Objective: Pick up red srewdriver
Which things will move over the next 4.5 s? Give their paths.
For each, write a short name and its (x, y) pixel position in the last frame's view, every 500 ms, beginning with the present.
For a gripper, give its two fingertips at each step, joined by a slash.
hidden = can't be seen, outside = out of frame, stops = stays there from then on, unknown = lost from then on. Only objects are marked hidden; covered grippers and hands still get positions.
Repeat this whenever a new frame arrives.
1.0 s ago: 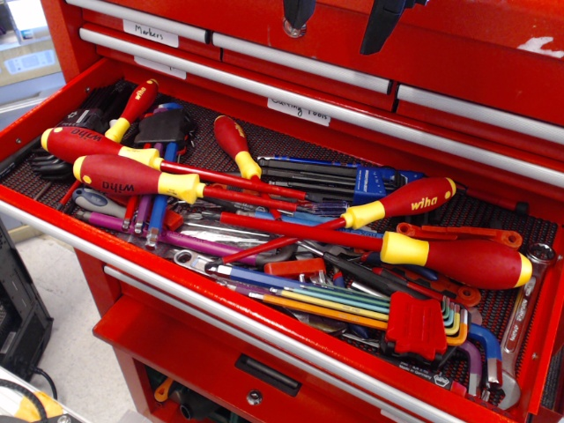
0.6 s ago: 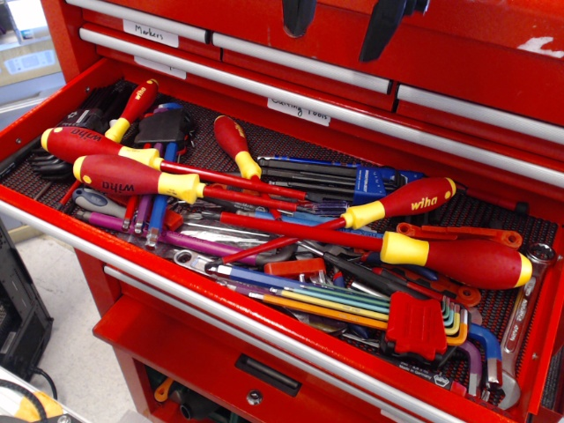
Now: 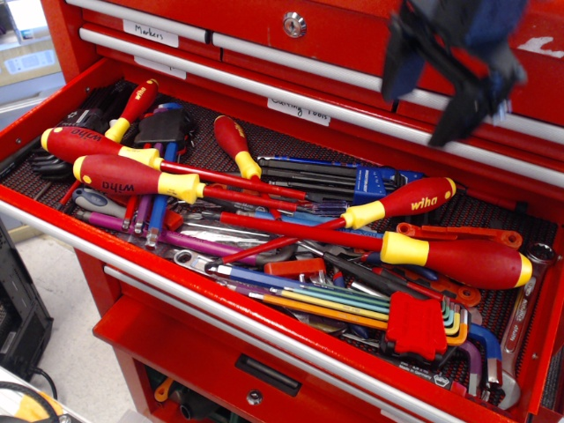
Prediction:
large red and yellow screwdriver: (418, 251) (418, 251) (418, 251) (420, 252) (423, 253) (426, 254) (411, 231) (392, 202) (412, 139) (421, 81)
black robot gripper: (389, 98)/(435, 145) (434, 176)/(463, 232) (424, 213)/(445, 267) (418, 230)/(436, 280) (423, 236)/(439, 281) (428, 243)/(443, 282) (409, 220)/(424, 255) (384, 189)/(399, 221) (392, 123)/(406, 150) (403, 62)/(420, 91)

